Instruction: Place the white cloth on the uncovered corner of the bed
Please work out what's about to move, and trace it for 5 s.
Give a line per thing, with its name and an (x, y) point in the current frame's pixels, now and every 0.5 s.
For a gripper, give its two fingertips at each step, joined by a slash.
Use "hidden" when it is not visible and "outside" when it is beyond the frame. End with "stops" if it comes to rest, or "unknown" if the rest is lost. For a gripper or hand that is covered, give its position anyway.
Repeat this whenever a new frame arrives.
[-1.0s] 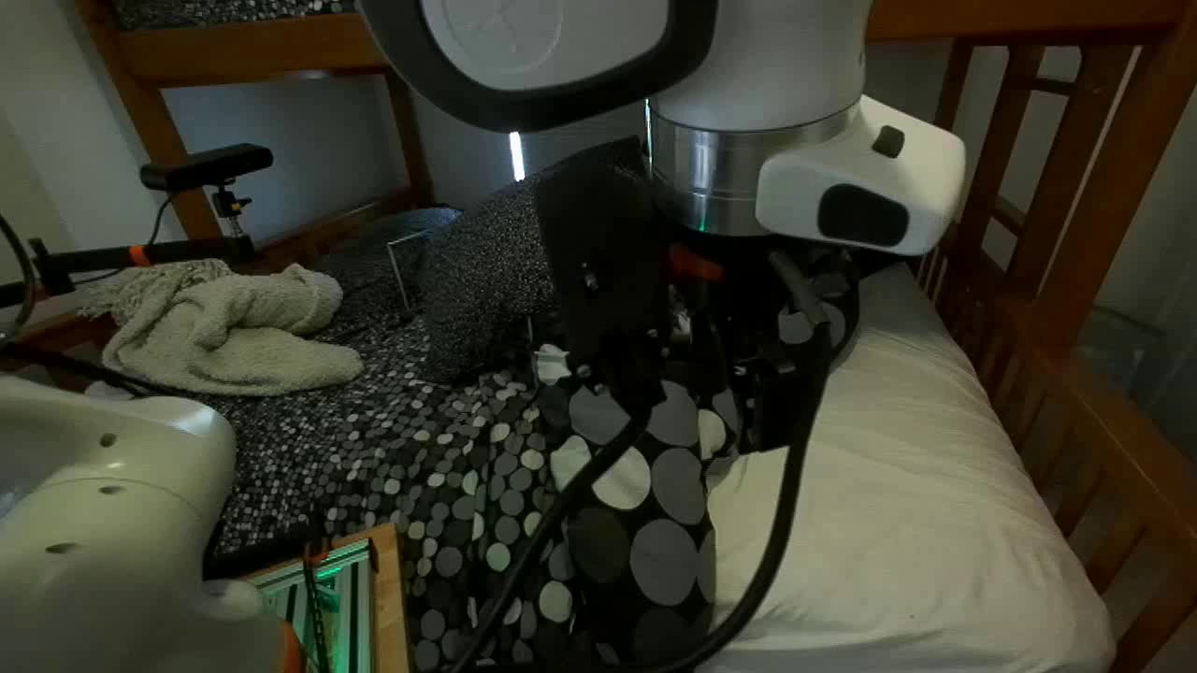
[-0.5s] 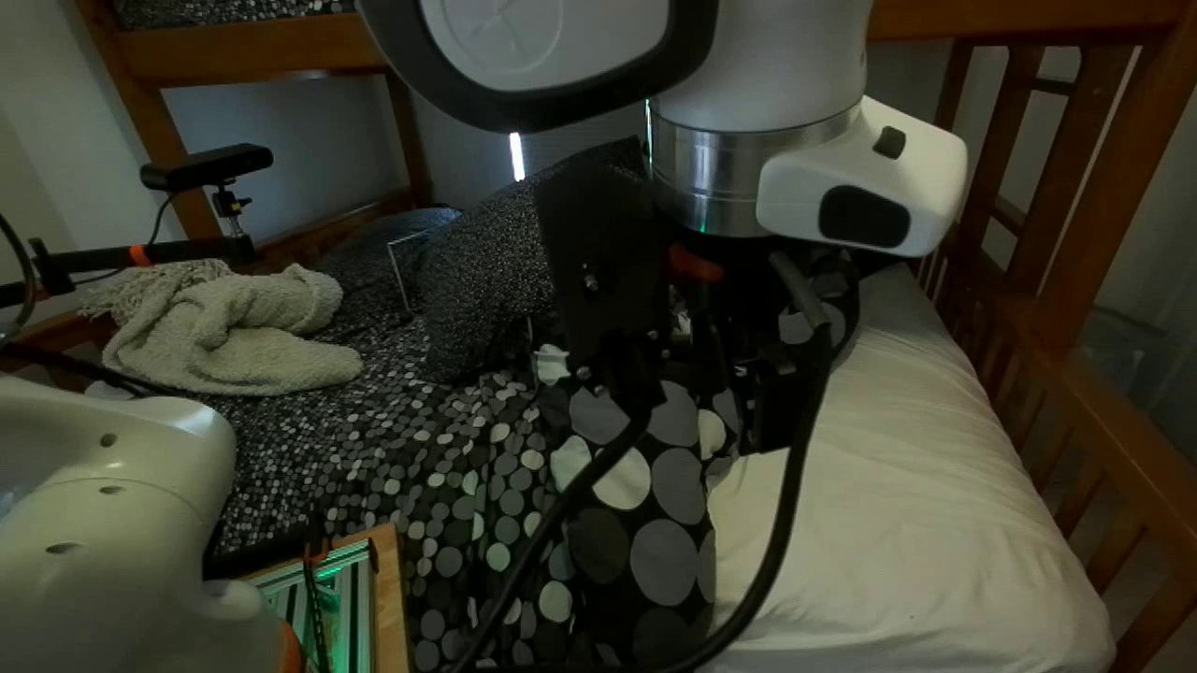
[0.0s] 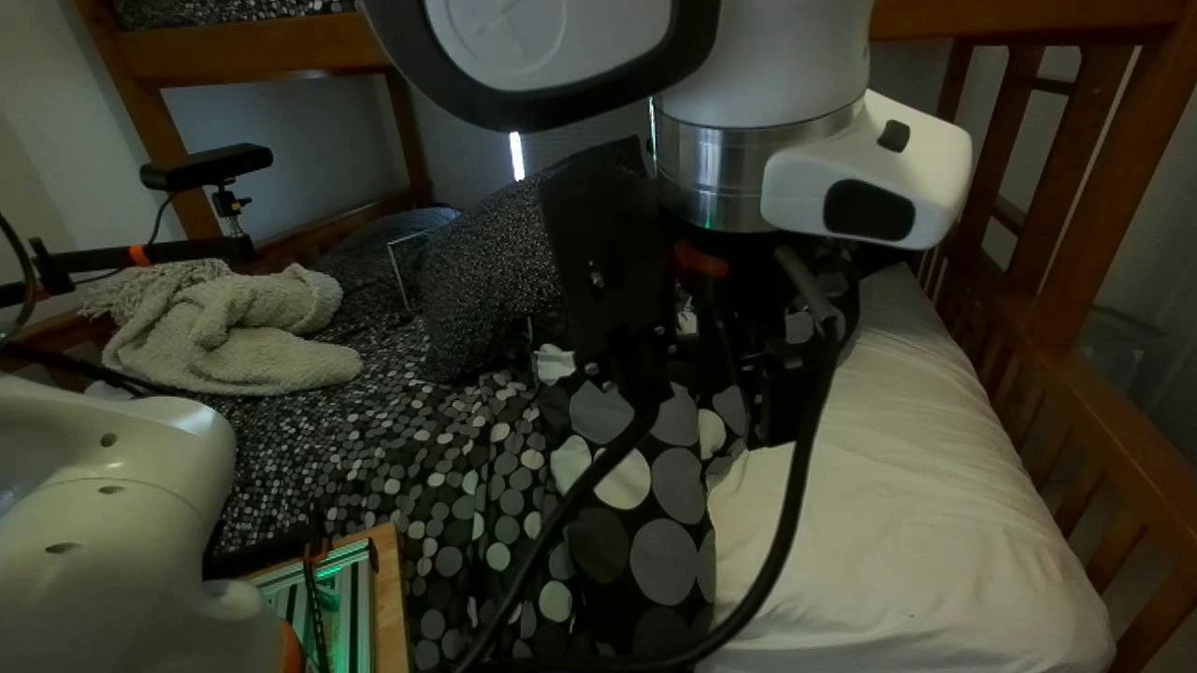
gripper: (758, 446)/(711, 357) (833, 287)/(767, 244) (796, 258)/(738, 234) (791, 263)/(736, 240) (794, 262)/(743, 243) (760, 287)/(715, 276) (725, 306)/(684, 295) (726, 315)/(685, 309) (730, 321)/(690, 318) (721, 311)/(682, 311) (723, 304)/(685, 305)

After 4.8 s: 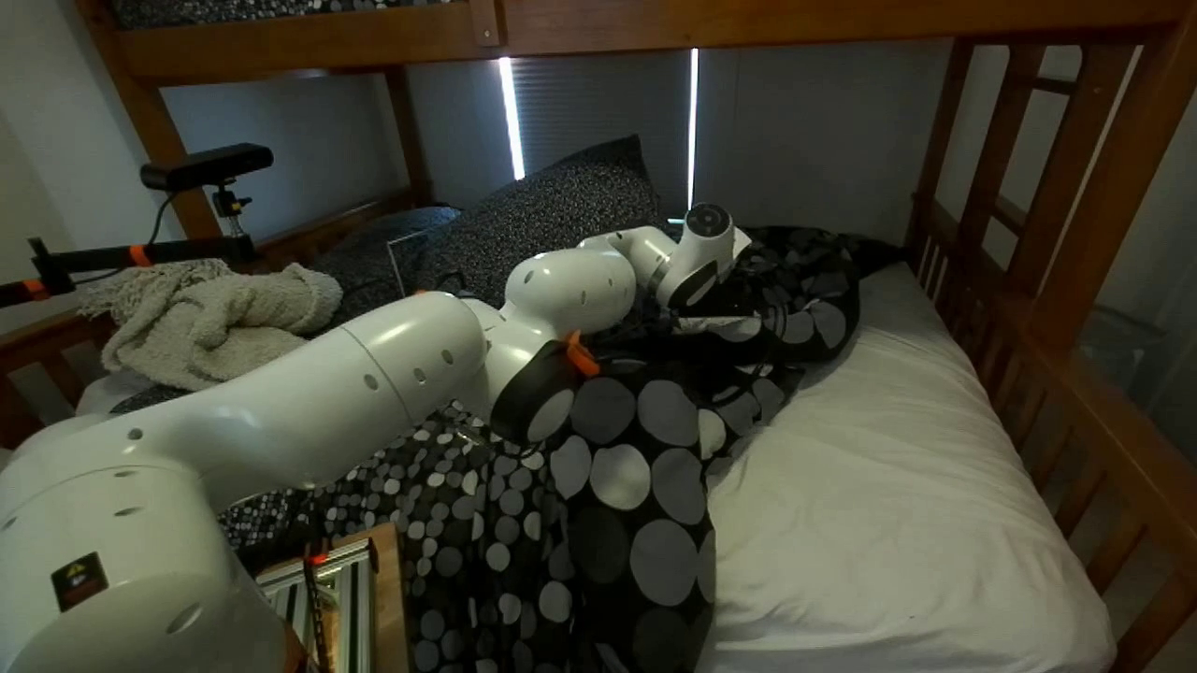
white cloth: (720, 318) (722, 319) (724, 320) (726, 316) (735, 308) (763, 295) (819, 300) (938, 319) (977, 332) (1001, 391) (980, 462)
gripper: (728, 299)/(690, 301) (718, 318)/(682, 317) (708, 328)/(691, 326) (700, 326)/(699, 325) (737, 284)/(736, 284) (799, 278)/(797, 278) (838, 273)/(836, 273) (979, 258)/(977, 258) (1002, 259)/(1000, 258) (1053, 318)/(1051, 318) (989, 395)/(987, 393)

